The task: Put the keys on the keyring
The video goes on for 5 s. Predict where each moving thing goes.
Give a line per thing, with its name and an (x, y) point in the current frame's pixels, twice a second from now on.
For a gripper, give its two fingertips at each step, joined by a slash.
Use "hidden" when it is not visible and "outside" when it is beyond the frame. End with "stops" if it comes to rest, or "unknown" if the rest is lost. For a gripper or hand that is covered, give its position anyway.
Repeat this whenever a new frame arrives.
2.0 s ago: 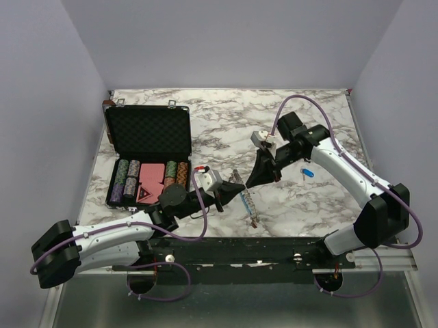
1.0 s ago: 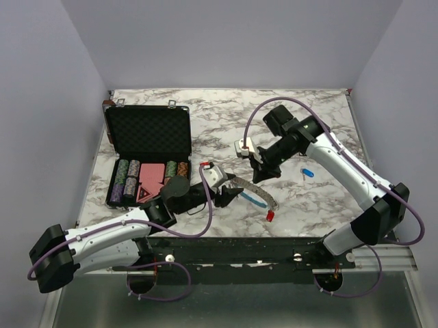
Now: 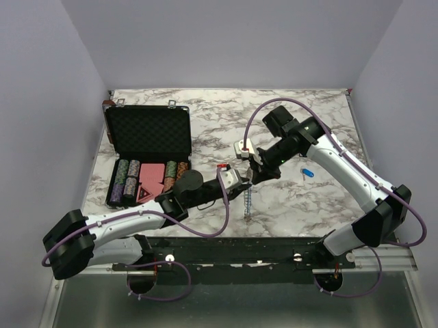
large metal keyring holder with blue handle: (248, 193) (254, 195) (247, 198) (240, 201) (233, 203) (232, 204) (234, 203) (235, 199) (237, 197) (232, 198) (225, 197)
key with red tag: (248, 221) (266, 217) (258, 222) (251, 227) (234, 232) (225, 234) (233, 231) (241, 227) (250, 223) (242, 225) (229, 227)
robot's left gripper: (251, 181)/(252, 184) (252, 183)/(252, 183) (244, 187)/(244, 187) (240, 190)/(240, 190) (237, 191)/(237, 191) (238, 192)/(238, 192) (238, 189)/(238, 189) (237, 187)/(237, 187) (235, 185)/(235, 185) (234, 185)/(234, 185) (227, 185)/(227, 185)
robot's right gripper: (253, 183)/(253, 183) (253, 183)/(253, 183) (253, 185)/(251, 175) (250, 192)/(245, 182) (247, 194)/(242, 184) (241, 191)/(238, 186) (238, 190)/(236, 188) (238, 191)/(236, 186) (245, 185)/(242, 177) (251, 182)/(248, 170) (285, 161)/(290, 152)

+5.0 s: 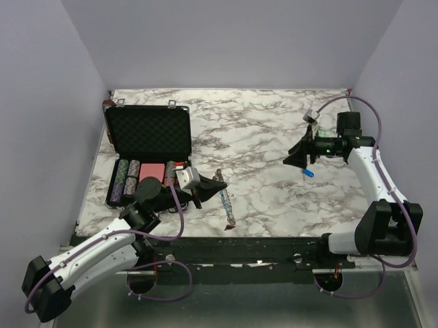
large metal keyring holder with blue handle: (225, 197) (220, 200) stops
key with red tag: (229, 227) (220, 230) (218, 232) (222, 233) (227, 232) (224, 232) stops
robot's left gripper: (227, 185)/(227, 185) (223, 189)/(223, 189) (221, 191)/(221, 191) stops
robot's right gripper: (284, 161)/(289, 152) (304, 166)/(311, 163) (306, 162)/(310, 162) (305, 164)/(309, 164) (303, 165)/(306, 165) stops

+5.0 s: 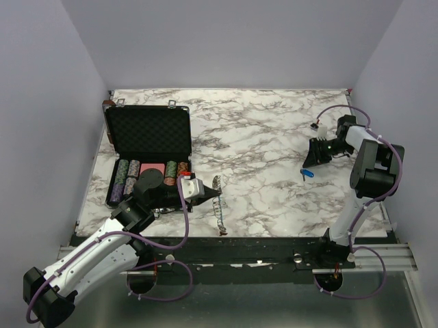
key with blue tag: (307, 174) (307, 174) (307, 174) (307, 174) (307, 174) (307, 174) (306, 175) (302, 169) (295, 160) (303, 166) (313, 177)
robot's right gripper: (303, 167)/(306, 166) (303, 167)/(305, 167) (303, 168)/(304, 167) (302, 168)/(304, 168) (302, 169)/(304, 169) (301, 169)/(303, 169) (302, 169)/(302, 169) (301, 163)/(301, 163) (297, 150)/(297, 150) (305, 154)/(305, 154) (313, 173)/(313, 173)

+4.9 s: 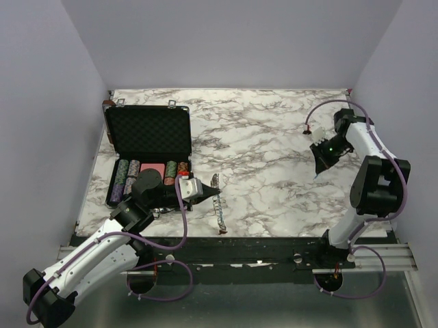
large metal keyring holder with blue handle: (218, 202) (218, 202) (218, 202) (218, 202) (218, 202) (218, 202) (218, 202) (218, 202) (218, 192) (221, 179) (227, 185)
key with blue tag: (316, 176) (300, 181) (298, 180) (298, 180) (298, 180) (298, 180) (298, 180) (296, 177) (280, 142) (263, 159) (252, 179)
key with red tag: (222, 232) (223, 232) (223, 232) (222, 232) (222, 232) (222, 232) (222, 232) (222, 232) (222, 223) (224, 215) (229, 219)
robot's left gripper: (220, 191)/(220, 191) (220, 191)/(220, 191) (220, 191)/(220, 191) (220, 191)/(220, 191) (220, 191)/(220, 191) (220, 191)/(220, 191) (220, 191)/(220, 191) (220, 191)/(220, 191) (220, 180)/(220, 180) (224, 171)/(224, 171) (230, 177)/(230, 177)
robot's right gripper: (317, 172)/(317, 172) (296, 174)/(296, 174) (293, 173)/(293, 173) (293, 174)/(294, 173) (294, 174)/(295, 173) (294, 175)/(295, 174) (295, 174)/(295, 174) (293, 170)/(293, 170) (282, 137)/(282, 137) (265, 155)/(265, 155) (253, 176)/(253, 176)

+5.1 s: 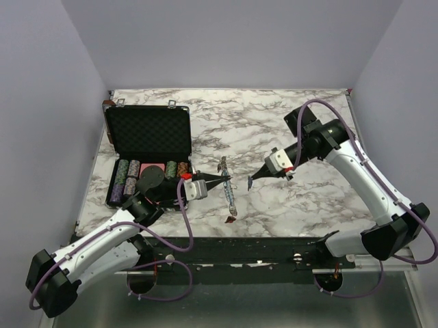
key with blue tag: (250, 183) (250, 187) (241, 183) (239, 180) (238, 178) (237, 177) (236, 178) stops
key with red tag: (231, 219) (237, 228) (241, 216) (240, 216) (238, 216) (237, 217) (235, 219) stops
robot's left gripper: (231, 177)/(231, 177) (237, 184)/(237, 184) (235, 178)/(235, 178) (233, 176)/(233, 176) (229, 172)/(229, 172) (230, 174)/(230, 174) stops
robot's right gripper: (252, 178)/(252, 178) (250, 182)/(250, 182) (240, 178)/(240, 178) (239, 173)/(239, 173) (241, 173)/(241, 173) (238, 169)/(238, 169) (237, 172)/(237, 172) (236, 172)/(236, 172) stops

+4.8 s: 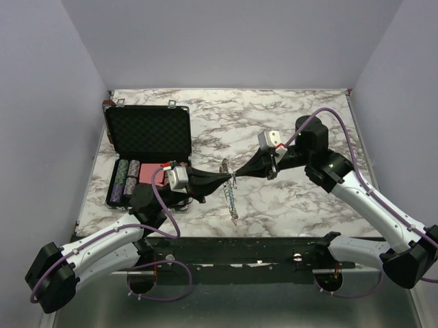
robot's right gripper: (235, 173)/(235, 173) (234, 174)/(234, 174) (234, 174)/(234, 174) (234, 174)/(234, 174) (235, 175)/(235, 175) (237, 174)/(237, 174) (238, 175)/(238, 175) (239, 176)/(239, 176) (239, 183)/(238, 180) (240, 177)/(239, 167) (235, 175)/(235, 165)

